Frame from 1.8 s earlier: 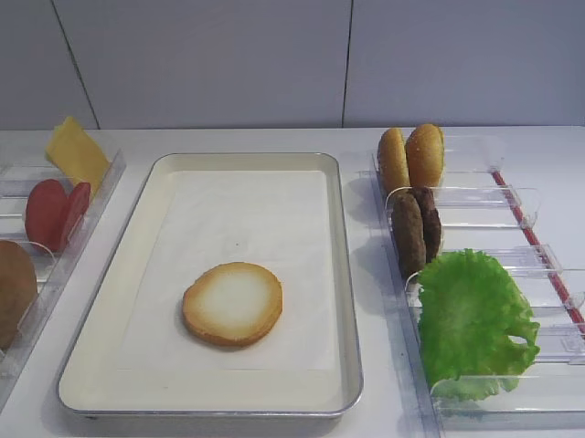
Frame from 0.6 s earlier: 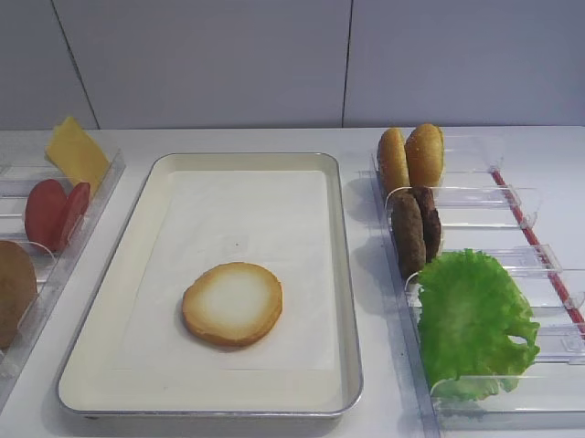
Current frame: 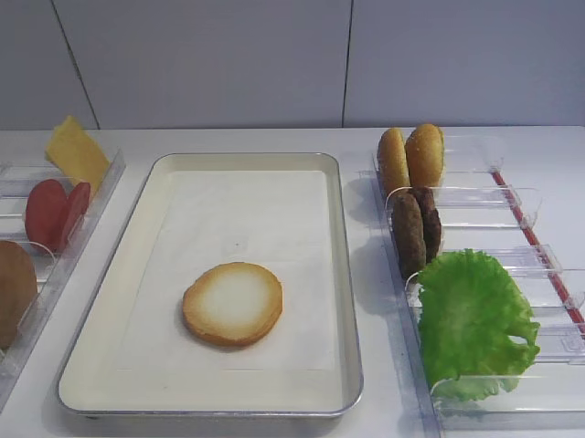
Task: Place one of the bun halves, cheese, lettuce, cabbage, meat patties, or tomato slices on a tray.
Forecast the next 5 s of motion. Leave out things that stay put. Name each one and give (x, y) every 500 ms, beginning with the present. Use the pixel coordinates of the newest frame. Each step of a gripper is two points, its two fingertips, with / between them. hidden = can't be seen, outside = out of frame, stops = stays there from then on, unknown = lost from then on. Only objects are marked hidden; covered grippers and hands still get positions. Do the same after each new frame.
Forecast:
round green lettuce leaf: (473, 322) (473, 322) (473, 322) (473, 322) (473, 322) (474, 318) (465, 283) (456, 248) (438, 222) (356, 229) (222, 245)
robot's right gripper: outside (521, 320)/(583, 321) (468, 320)/(522, 323) (456, 293)/(507, 298) (443, 298)/(494, 309) (455, 305)/(479, 311) (463, 305)/(467, 306) (472, 246)/(476, 247) (476, 192)/(480, 194) (365, 224)/(369, 224) (217, 224)/(222, 224)

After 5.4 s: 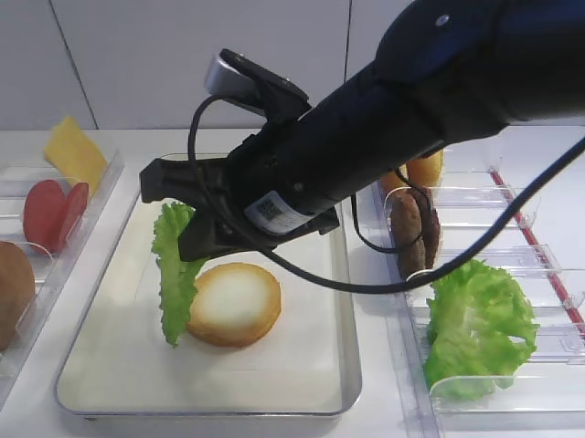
round green lettuce leaf: (180, 270) (186, 276) (205, 287) (223, 297) (233, 301) stops
robot's right gripper: (186, 249)/(190, 250) (189, 260)/(193, 261) (231, 274)/(235, 274) (251, 276)/(255, 275) (230, 283)/(281, 277) (224, 275)/(288, 258) (303, 219)/(359, 181) (453, 98)/(530, 49) outside outside outside

